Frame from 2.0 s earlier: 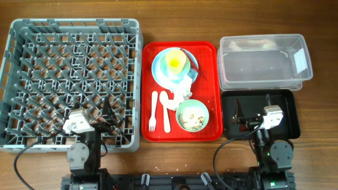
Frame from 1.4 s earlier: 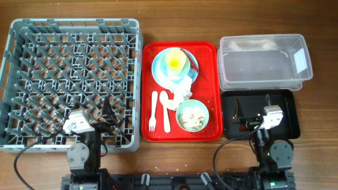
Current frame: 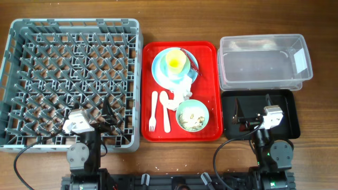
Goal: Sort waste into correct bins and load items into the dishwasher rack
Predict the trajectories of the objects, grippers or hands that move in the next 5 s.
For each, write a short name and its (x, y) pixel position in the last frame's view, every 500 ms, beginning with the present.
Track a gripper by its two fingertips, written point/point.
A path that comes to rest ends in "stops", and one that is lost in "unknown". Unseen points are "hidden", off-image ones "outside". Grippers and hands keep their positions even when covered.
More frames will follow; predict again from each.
white plastic fork: (153, 111) (153, 111) (153, 111) (153, 111) (153, 111) (153, 111) (153, 111) (154, 110) (138, 103) (122, 97) (113, 93)
robot's left gripper: (77, 103)/(105, 98) (77, 103)/(105, 98) (78, 102)/(106, 97) (95, 103)/(121, 104) (135, 94)/(135, 94) (152, 106)/(168, 106) (154, 111)/(164, 111) (152, 109)/(160, 110) (159, 96)/(159, 96) (117, 82)/(118, 81) (113, 90)/(113, 90)

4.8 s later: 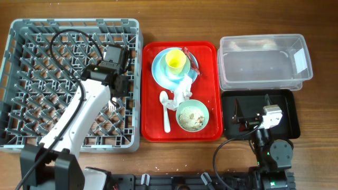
white plastic spoon: (165, 111) (165, 111) (165, 111) (165, 111) (165, 111) hidden hidden hidden hidden hidden (132, 89)
robot's left gripper: (112, 88)/(112, 88) (104, 86)/(114, 86) (142, 97)/(156, 95) (163, 112)/(170, 112) (164, 111)/(164, 111) (131, 92)/(133, 92) (126, 100)/(126, 100) (124, 101)/(124, 101) (119, 102)/(126, 103) (121, 87)/(123, 87) (126, 91)/(130, 91)

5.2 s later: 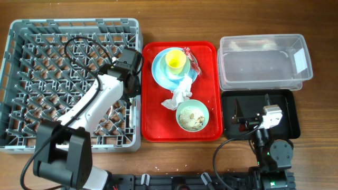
white plastic spoon: (132, 89) (129, 94) (128, 97) (127, 100) (129, 97) (130, 94) (132, 90) stops
robot's left gripper: (125, 92)/(129, 91) (126, 86)/(126, 86) (125, 79)/(125, 79) (122, 87)/(122, 87) (118, 86)/(129, 86) (132, 79)/(142, 77) (136, 88)/(137, 88) (129, 87)/(142, 85) (99, 86)/(127, 77) (97, 92)/(124, 82) (97, 92)/(125, 82)
robot's right gripper: (236, 98)/(265, 95) (236, 98)/(265, 95) (236, 98)/(265, 95) (236, 98)/(265, 95) (236, 98)/(265, 95) (236, 98)/(265, 95) (236, 98)/(265, 95) (236, 98)/(265, 95) (236, 98)/(265, 95) (230, 100)/(247, 97) (221, 79)/(234, 86)

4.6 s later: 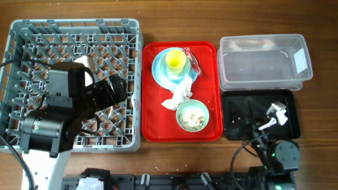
crumpled white napkin: (180, 94) (180, 94) (180, 94) (180, 96) (180, 78) (180, 84) (182, 92) (182, 87) (210, 79) (247, 71) (243, 70)
small pale blue bowl: (175, 65) (175, 65) (175, 65) (175, 65) (175, 65) (175, 65) (174, 67) (171, 71) (170, 72) stops
yellow cup: (175, 61) (175, 61) (175, 61) (175, 61) (175, 61) (175, 61) (174, 62) (170, 66) (168, 67) stops
robot's right gripper: (230, 101)/(246, 98) (205, 82)/(219, 87) (171, 93)/(193, 91) (180, 97)/(181, 97) (242, 52)/(243, 52) (186, 73)/(186, 73) (178, 74)/(192, 78) (183, 76)/(184, 76) (219, 52)/(219, 52) (248, 50)/(276, 57) (195, 67)/(203, 66)

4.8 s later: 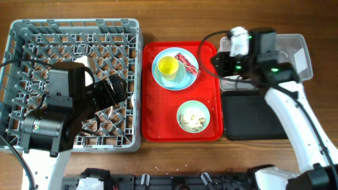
red wrapper: (187, 64) (185, 66) (182, 67) (180, 69) (180, 67) (180, 66) (211, 41) (249, 66) stops
light blue plate: (175, 69) (175, 75) (176, 81) (176, 87) stops
small pale blue bowl: (170, 72) (171, 76) (171, 79) (172, 82) stops
yellow cup: (168, 67) (167, 72) (165, 76) (164, 81) stops
mint green bowl: (193, 117) (195, 119) (197, 121) (199, 123) stops
rice and food scraps: (193, 120) (195, 122) (196, 124) (198, 126) stops
robot's right gripper: (211, 60)/(219, 59) (195, 77)/(199, 76) (195, 68)/(202, 67) (192, 76)/(197, 74) (192, 77)/(195, 76) (193, 79)/(194, 79) (220, 55)/(220, 55) (247, 60)/(268, 74) (210, 88)/(220, 92) (151, 130)/(176, 124) (174, 127)/(185, 123)

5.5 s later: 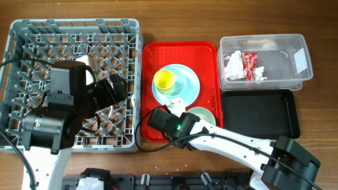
mint green bowl: (199, 123) (199, 124) (200, 113) (228, 98) (251, 100) (264, 99) (265, 98) (229, 107) (199, 118) (186, 126) (187, 125)
rice and food scraps: (198, 126) (199, 126) (199, 126) (250, 99) (254, 110) (264, 123) (265, 123) (264, 119) stops
robot's right gripper: (178, 126)/(186, 123) (185, 130)/(186, 130) (186, 129)/(186, 129) (228, 85)/(228, 85) (240, 89)/(240, 89) (275, 97)/(275, 97) (276, 95)/(276, 95) (227, 88)/(227, 88) (178, 114)/(179, 114) (195, 106)/(208, 108) (265, 97)/(286, 118)

